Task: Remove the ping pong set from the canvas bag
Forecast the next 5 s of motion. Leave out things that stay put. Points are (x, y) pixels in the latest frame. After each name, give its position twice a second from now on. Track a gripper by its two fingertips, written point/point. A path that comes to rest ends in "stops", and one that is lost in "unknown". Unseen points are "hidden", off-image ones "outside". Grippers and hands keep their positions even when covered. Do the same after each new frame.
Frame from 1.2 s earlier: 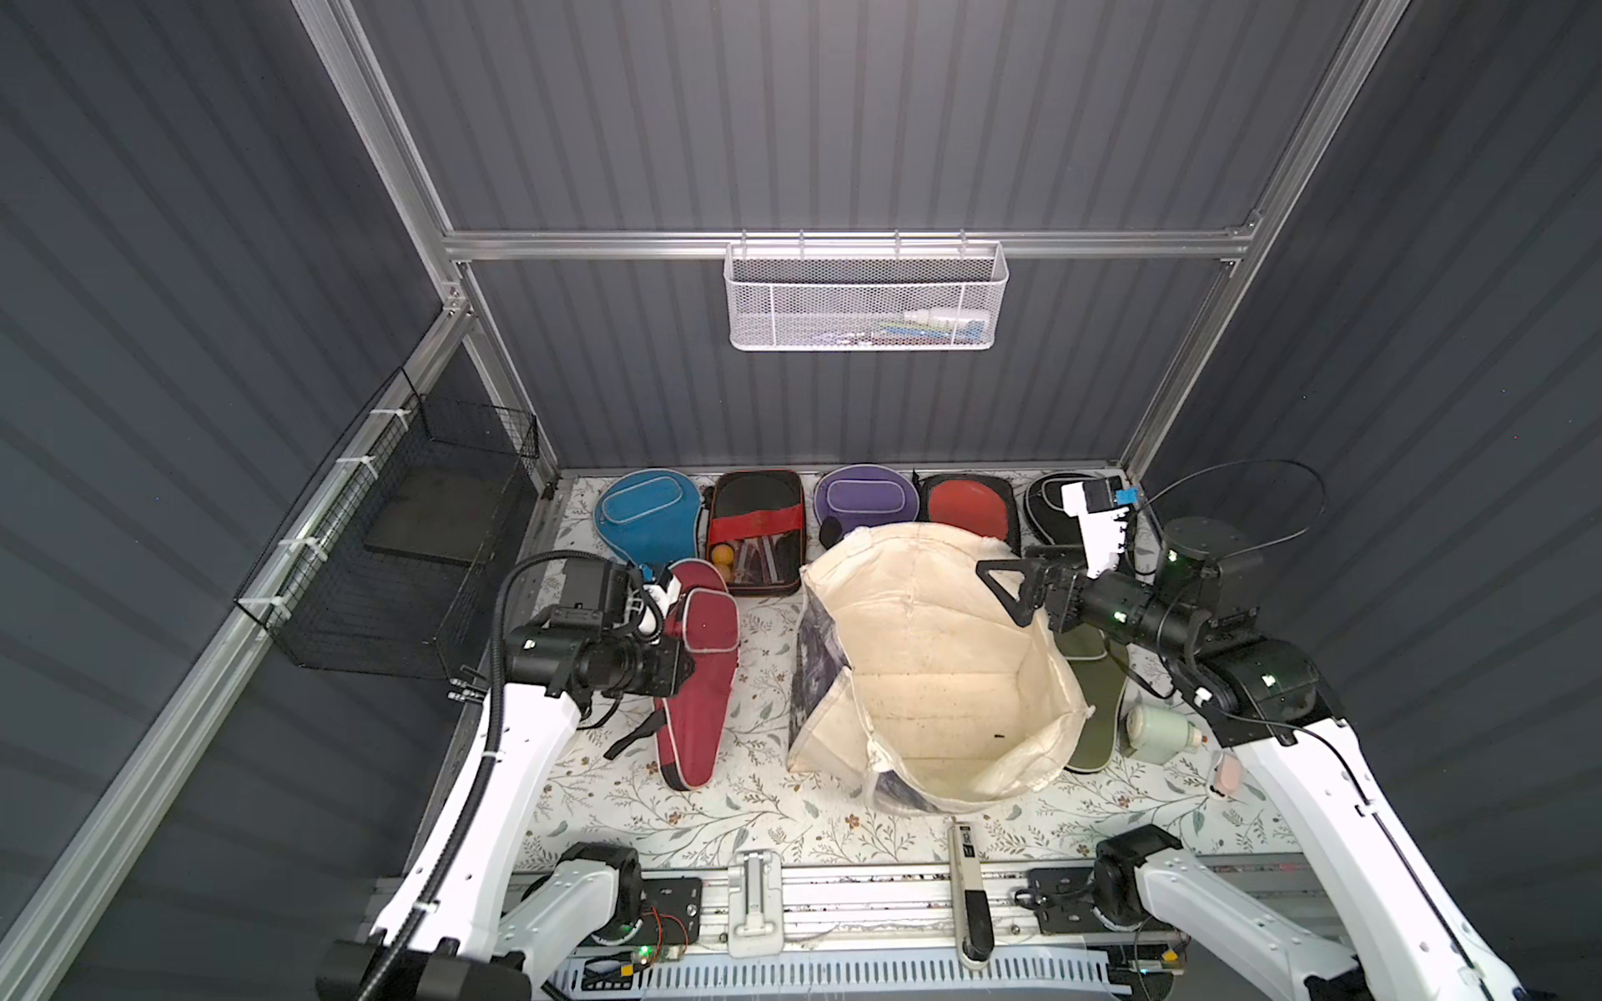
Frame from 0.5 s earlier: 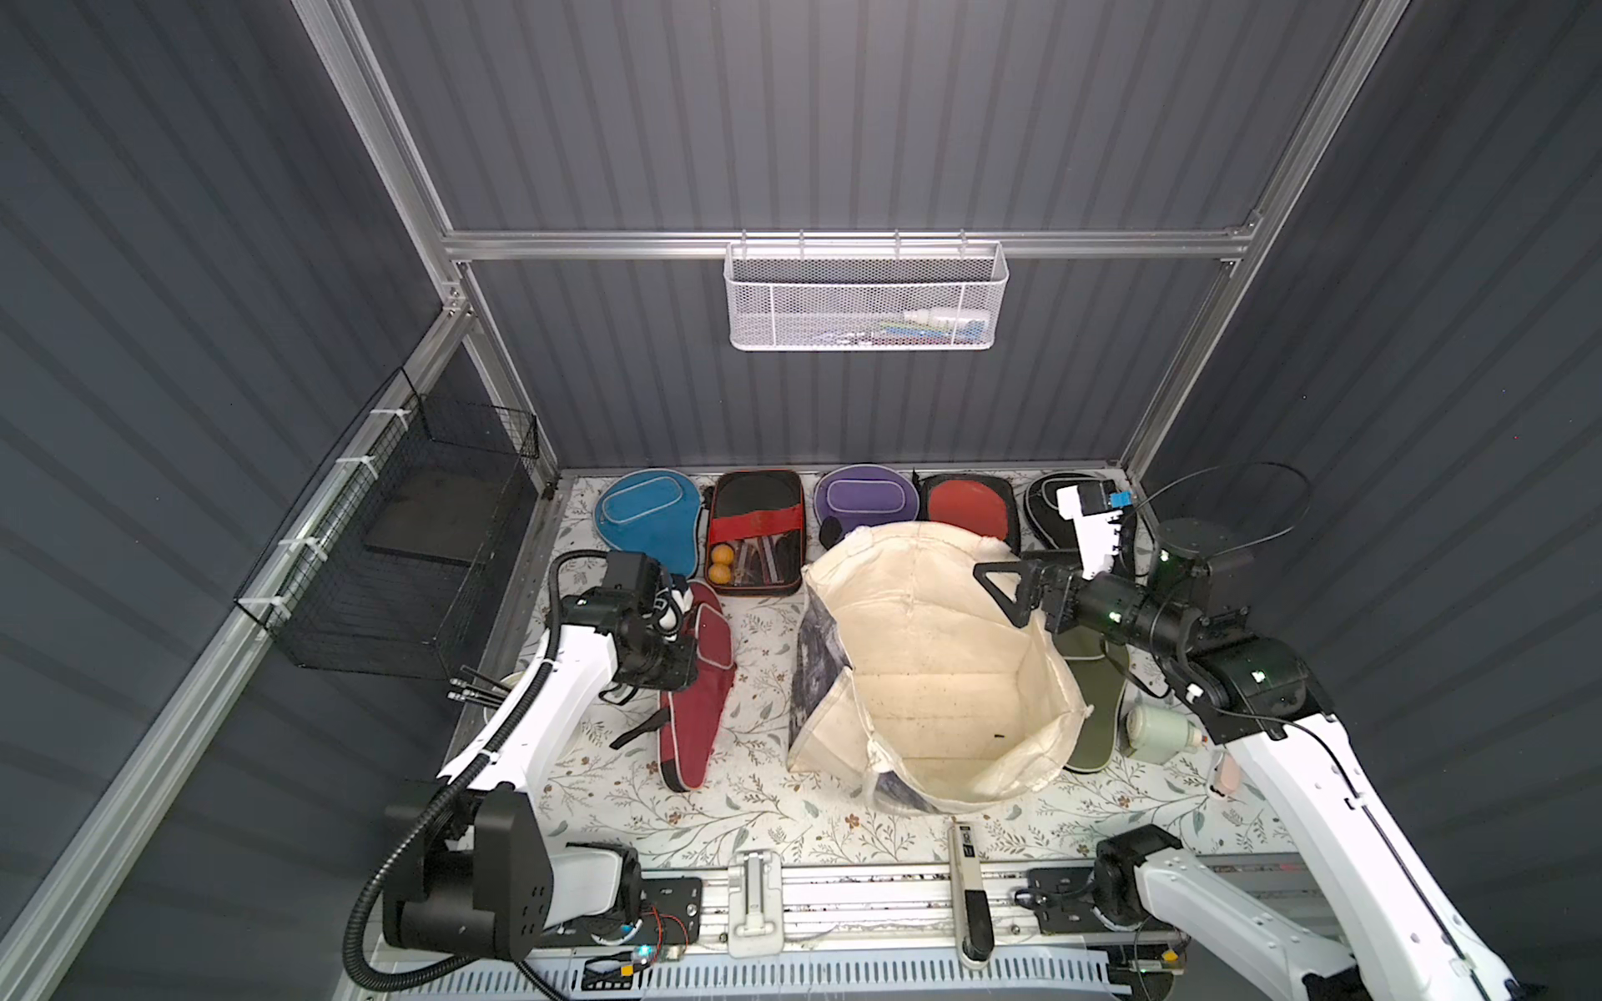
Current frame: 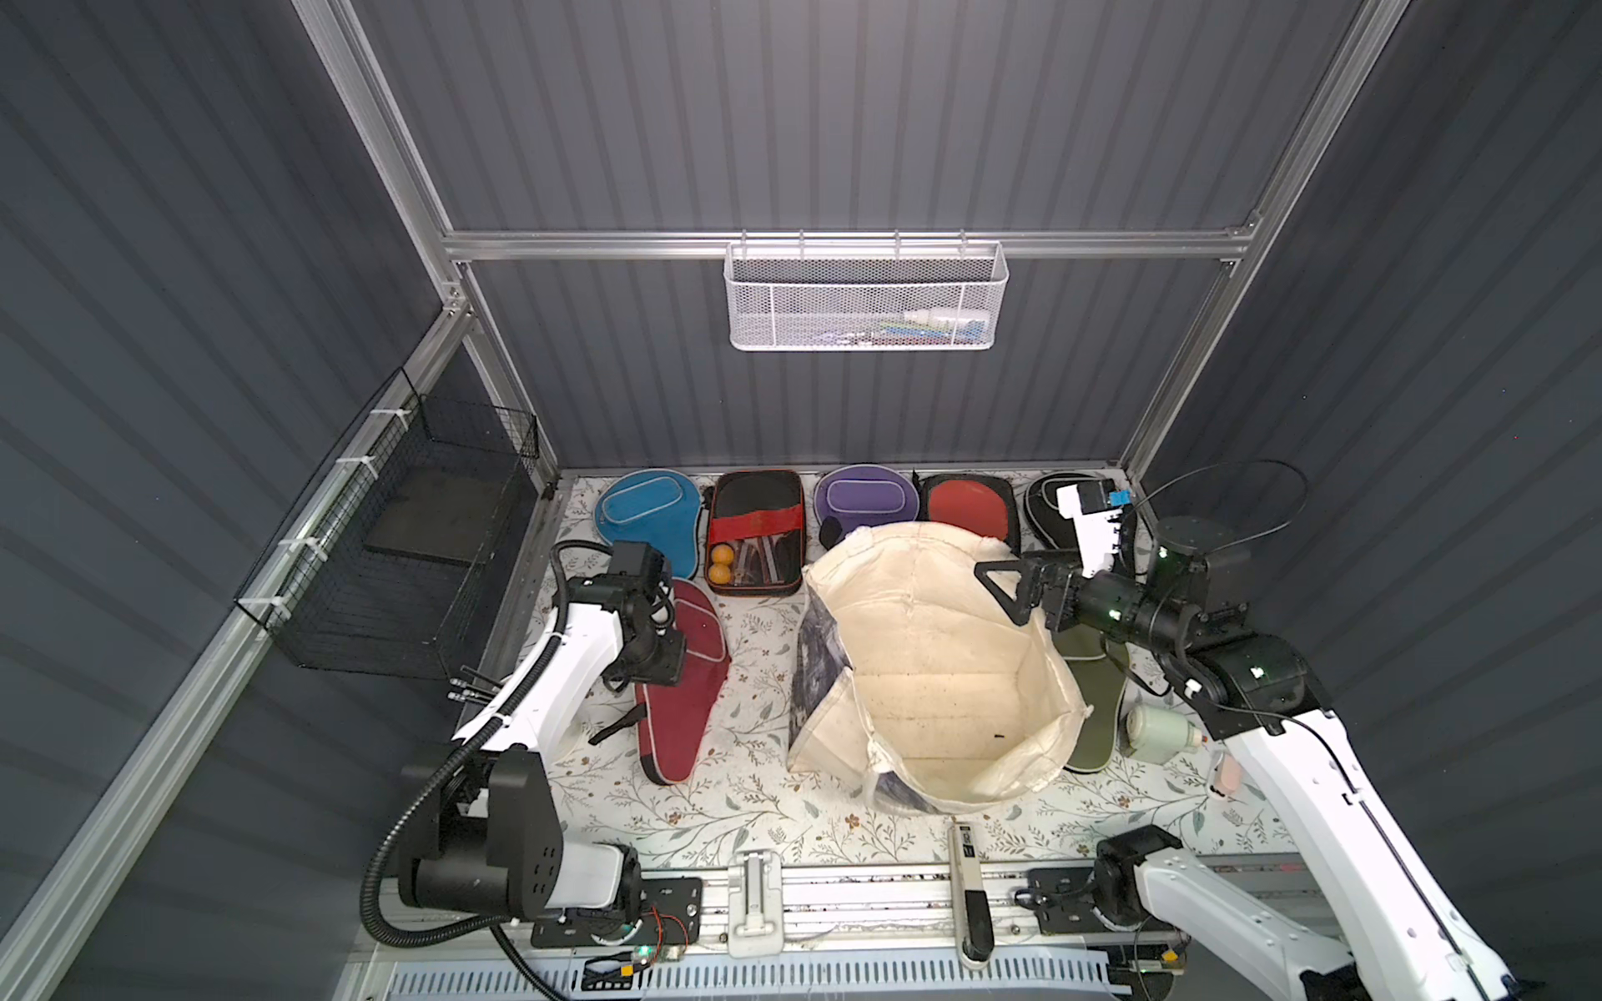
cream canvas bag: (931, 668) (931, 668) (931, 668) (931, 668) (926, 671) (898, 660) (881, 653) stops
robot's left gripper: (639, 672)/(678, 676) (610, 671)/(675, 680) (624, 633)/(691, 642) (707, 563)/(774, 574) (805, 585)/(854, 599) (791, 587)/(794, 588) (736, 555)/(806, 583) (647, 582)/(713, 585) (641, 606)/(703, 607) (625, 615)/(687, 614) (620, 605)/(679, 600)
robot's right gripper: (981, 570)/(1023, 555) (983, 575)/(1026, 562) (994, 585)/(1042, 571) (1025, 612)/(1083, 602) (1017, 639)/(1033, 637) (981, 628)/(990, 627) (1003, 582)/(1061, 573) (1062, 552)/(1124, 556) (1037, 587)/(1095, 588) stops

